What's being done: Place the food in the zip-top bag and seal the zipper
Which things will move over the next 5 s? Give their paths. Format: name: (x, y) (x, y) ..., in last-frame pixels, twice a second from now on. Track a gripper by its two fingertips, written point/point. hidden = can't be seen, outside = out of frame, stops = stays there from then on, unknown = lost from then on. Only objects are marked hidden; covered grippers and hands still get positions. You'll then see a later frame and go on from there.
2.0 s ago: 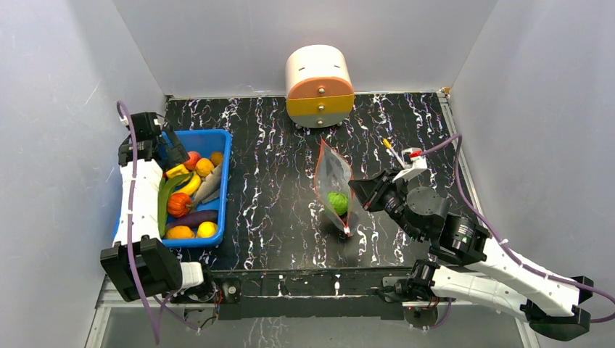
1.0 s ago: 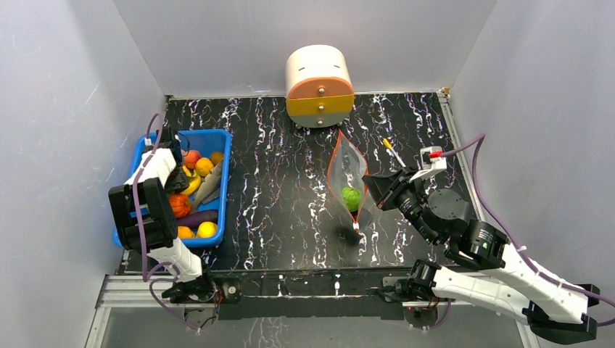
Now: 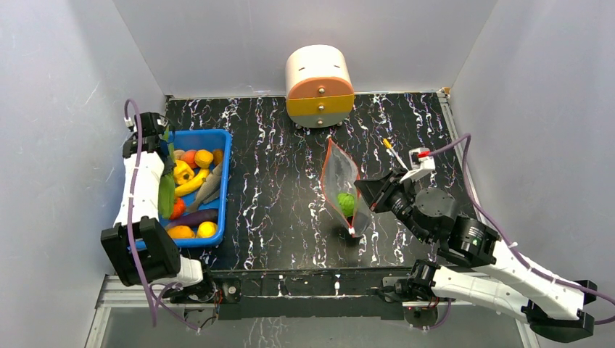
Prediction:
clear zip-top bag with orange zipper: (344, 187) (325, 194) (318, 194) (312, 193) (305, 190) (302, 191) (311, 192) (314, 191) (306, 179) (309, 189) (313, 195)
leafy green vegetable: (164, 177) (171, 136) (204, 123) (234, 120) (265, 117) (283, 132) (292, 142) (294, 153) (298, 171) (296, 188) (295, 192)
bumpy green fruit: (346, 204) (327, 208) (322, 209) (320, 209) (309, 203) (303, 198) (312, 196) (315, 194) (312, 193) (321, 204) (326, 206)
dark round fruit: (350, 233) (331, 230) (331, 227) (330, 226) (322, 222) (311, 217) (320, 215) (325, 214) (322, 206) (334, 217) (340, 221)
robot's left gripper: (158, 176)/(161, 175) (167, 145)/(169, 144) (205, 132)/(206, 132) (238, 135)/(239, 134) (267, 129)/(268, 129) (285, 143)/(286, 143) (295, 158)/(295, 158) (296, 170)/(297, 170) (291, 173)/(298, 175) (287, 176)/(295, 178) (260, 170)/(275, 171)
robot's right gripper: (355, 182)/(355, 182) (339, 186)/(339, 186) (321, 183)/(321, 183) (314, 180)/(314, 180) (309, 175)/(309, 175) (309, 166)/(309, 166) (314, 160)/(314, 160) (314, 158)/(314, 158) (312, 164)/(312, 164) (310, 173)/(310, 173) (318, 173)/(318, 173)

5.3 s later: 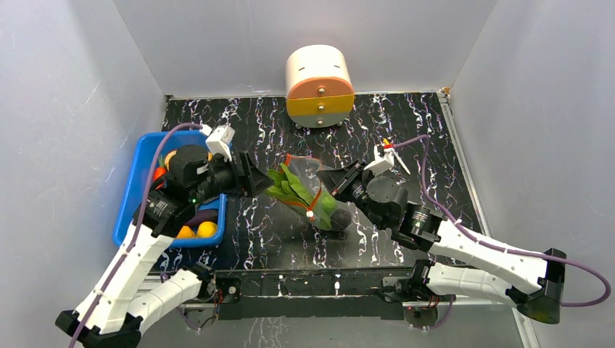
clear zip-top bag with orange zipper: (314, 195) (309, 200) (304, 206) (300, 209) (307, 202) (309, 198) (301, 200) (297, 202) (302, 205) (307, 207) (311, 207)
leafy green vegetable: (295, 191) (288, 198) (282, 205) (277, 210) (286, 201) (292, 194) (288, 198) (287, 199) (293, 197) (299, 195) (304, 192)
bumpy green fruit: (327, 205) (320, 209) (313, 214) (307, 217) (318, 210) (322, 207) (313, 210) (308, 213) (313, 216) (319, 219) (321, 219)
dark round fruit: (340, 219) (335, 222) (329, 225) (325, 228) (333, 224) (336, 221) (327, 224) (320, 228) (318, 234) (317, 240) (314, 242)
robot's left gripper: (258, 179)/(273, 181) (266, 198)/(279, 199) (279, 188)/(280, 188) (284, 183)/(289, 184) (261, 185)/(276, 187) (264, 195)/(275, 194) (275, 192)/(275, 192) (282, 180)/(282, 180) (283, 190)/(283, 190) (277, 185)/(290, 184) (263, 181)/(275, 182)
robot's right gripper: (319, 172)/(319, 172) (315, 173)/(315, 173) (310, 177)/(310, 177) (296, 187)/(296, 187) (310, 175)/(310, 175) (309, 175)/(309, 175) (299, 182)/(299, 182) (287, 193)/(287, 193) (283, 198)/(283, 198) (297, 191)/(297, 191) (310, 184)/(310, 184)

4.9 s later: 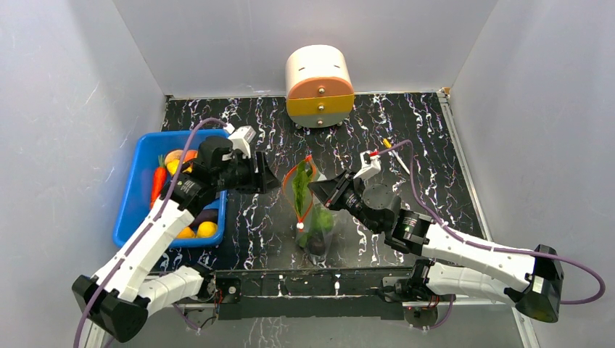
clear zip-top bag with orange zipper: (311, 210) (306, 195) (300, 180) (300, 182) (307, 190) (326, 197) (330, 196) (329, 197) (326, 198) stops
leafy green vegetable: (304, 193) (303, 182) (302, 171) (302, 175) (308, 183) (324, 189) (327, 187) (326, 188) (323, 189) (319, 189) (317, 190)
bumpy green fruit: (323, 221) (310, 208) (297, 193) (296, 197) (309, 210) (338, 215) (343, 213) (343, 213) (339, 213) stops
dark round fruit: (316, 245) (304, 226) (290, 205) (292, 207) (312, 225) (331, 237) stops
robot's left gripper: (267, 182)/(280, 183) (285, 179)/(291, 179) (296, 163)/(296, 163) (295, 164)/(295, 164) (293, 163)/(299, 164) (258, 150)/(284, 151) (206, 151)/(233, 143) (185, 164)/(203, 155) (192, 162)/(204, 152) (195, 164)/(207, 152) (202, 166)/(210, 158)
robot's right gripper: (310, 184)/(310, 184) (308, 186)/(308, 186) (321, 182)/(321, 182) (321, 176)/(321, 176) (321, 177)/(321, 177) (330, 178)/(330, 178) (335, 175)/(335, 175) (333, 177)/(333, 177) (328, 180)/(328, 180) stops

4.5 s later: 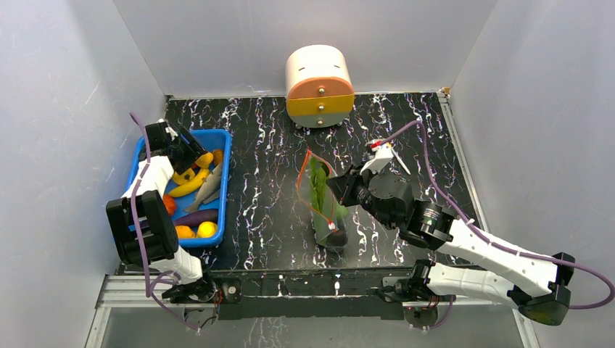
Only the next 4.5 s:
clear zip-top bag with orange zipper: (323, 200) (321, 200) (320, 200) (322, 197) (326, 193) (318, 192) (313, 192) stops
leafy green vegetable: (319, 189) (317, 190) (315, 190) (318, 187) (322, 182) (314, 182) (308, 183) stops
round yellow-orange fruit: (204, 159) (204, 159) (203, 159) (207, 151) (224, 145) (253, 155) (276, 164) (291, 171) (298, 183) (306, 194)
bumpy green fruit: (336, 213) (335, 213) (333, 212) (336, 210) (342, 207) (334, 204) (327, 203) stops
dark round fruit: (335, 237) (334, 236) (333, 236) (335, 234) (339, 231) (332, 229) (327, 227) stops
robot's left gripper: (194, 163)/(206, 152) (202, 165)/(210, 158) (199, 167)/(207, 160) (196, 159)/(204, 152) (222, 153)/(230, 149) (255, 165)/(261, 163) (273, 169)/(277, 167) (289, 180)/(293, 178) (289, 182)/(300, 178) (281, 178)/(294, 176)
robot's right gripper: (328, 180)/(328, 180) (325, 179)/(325, 179) (325, 179)/(325, 179) (328, 178)/(328, 178) (330, 170)/(330, 170) (321, 170)/(321, 170) (316, 168)/(316, 168) stops

